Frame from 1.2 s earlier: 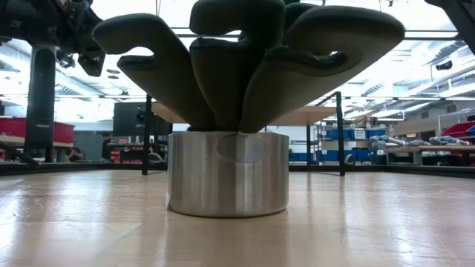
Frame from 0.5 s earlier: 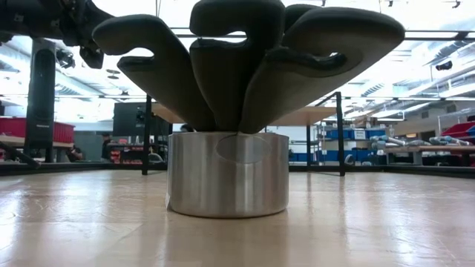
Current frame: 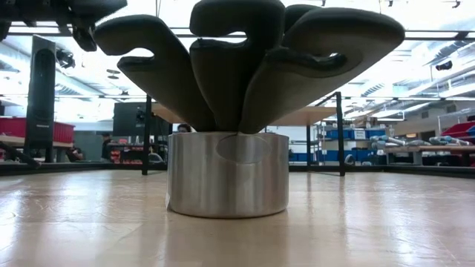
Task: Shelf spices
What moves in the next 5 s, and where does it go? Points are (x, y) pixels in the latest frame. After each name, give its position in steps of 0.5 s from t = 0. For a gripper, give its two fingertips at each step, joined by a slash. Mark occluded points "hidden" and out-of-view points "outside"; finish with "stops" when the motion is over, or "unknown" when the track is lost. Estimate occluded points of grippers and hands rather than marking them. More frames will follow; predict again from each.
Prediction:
left gripper: (127, 3)/(96, 47) (105, 2)/(72, 36) (104, 19)/(73, 53) (105, 35)/(76, 67) (108, 48)/(81, 79) (111, 55)/(82, 84) (114, 61)/(82, 88) (115, 65)/(80, 89) (116, 68)/(78, 90) (117, 71)/(76, 90) (117, 72)/(74, 90)
right gripper: outside (399, 4)/(417, 30) (372, 30)/(389, 56) (354, 49)/(370, 75) (347, 57)/(364, 81) (351, 59)/(370, 82) (357, 59)/(378, 81) (358, 64)/(382, 84) (358, 70)/(385, 89) (358, 76)/(388, 94) (358, 81)/(388, 99)

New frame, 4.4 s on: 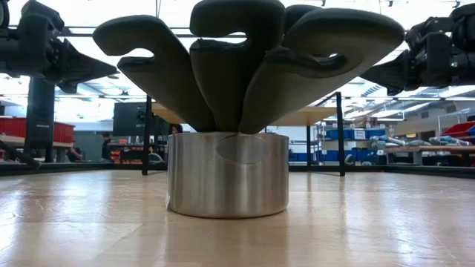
left gripper: (117, 70)/(76, 90) (117, 72)/(75, 90) (117, 73)/(73, 91) (117, 73)/(73, 91) (117, 72)/(74, 92) (117, 70)/(83, 92) (122, 73)/(92, 93) (128, 77)/(97, 95) stops
right gripper: (358, 75)/(387, 93) (358, 80)/(388, 98) (358, 85)/(389, 102) (359, 92)/(391, 105) stops

